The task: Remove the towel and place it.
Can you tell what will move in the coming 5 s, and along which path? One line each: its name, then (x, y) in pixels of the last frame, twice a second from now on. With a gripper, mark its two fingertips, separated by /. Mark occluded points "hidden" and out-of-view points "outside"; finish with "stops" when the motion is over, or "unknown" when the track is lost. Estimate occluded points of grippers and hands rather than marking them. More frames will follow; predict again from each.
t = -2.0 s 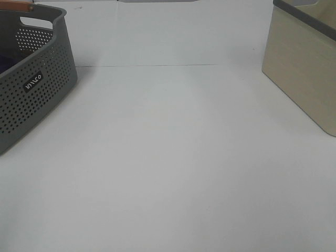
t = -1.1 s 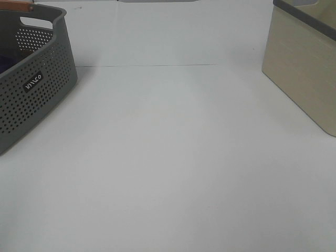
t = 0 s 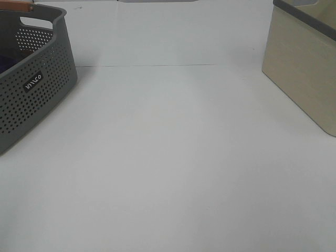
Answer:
left gripper: outside outside outside outside outside outside outside (8, 62)/(5, 45) (8, 62)/(8, 46) (8, 61)/(10, 44) (8, 60)/(12, 36)

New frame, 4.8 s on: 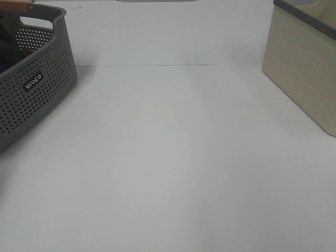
purple towel: (5, 65) (5, 65) (5, 65) (5, 65) (6, 64) (8, 55) (18, 36) (44, 32) (78, 28) (105, 34) (130, 40)
left gripper: (7, 60)/(11, 41) (9, 60)/(13, 29) (7, 55)/(10, 23) (6, 51)/(7, 17) (6, 52)/(9, 19) outside outside outside outside outside outside

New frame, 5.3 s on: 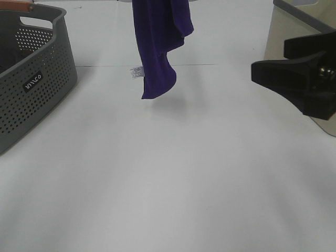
purple towel: (159, 40) (134, 43) (126, 44) (128, 45) (142, 48) (151, 48) (150, 51) (155, 53) (159, 50) (162, 47) (167, 49)
right gripper: (252, 71)/(285, 49) (237, 62)/(268, 40) (210, 62)/(235, 39) (177, 65)/(194, 42) (149, 59)/(164, 35) (147, 77)/(162, 53) (142, 78)/(159, 53) (151, 71)/(164, 51) (170, 62)/(178, 49) (190, 53)/(193, 47) (223, 37)/(223, 32)

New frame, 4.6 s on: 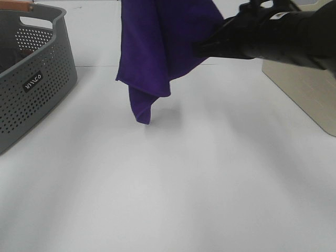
purple towel: (163, 46) (168, 50) (174, 53) (171, 62) (172, 47) (176, 59) (174, 91) (169, 111) (166, 123) stops
left gripper: outside outside outside outside outside (98, 79)/(101, 74) (93, 97)/(97, 90) (83, 130)/(88, 120) (84, 132)/(89, 122) (93, 108)/(97, 100) outside
right gripper: (194, 51)/(195, 46) (231, 34)/(230, 28) (267, 16)/(265, 10) outside outside (245, 77)/(242, 70) (244, 97)/(245, 88) (244, 136)/(251, 121) (246, 142)/(261, 123) (249, 120)/(271, 98) outside

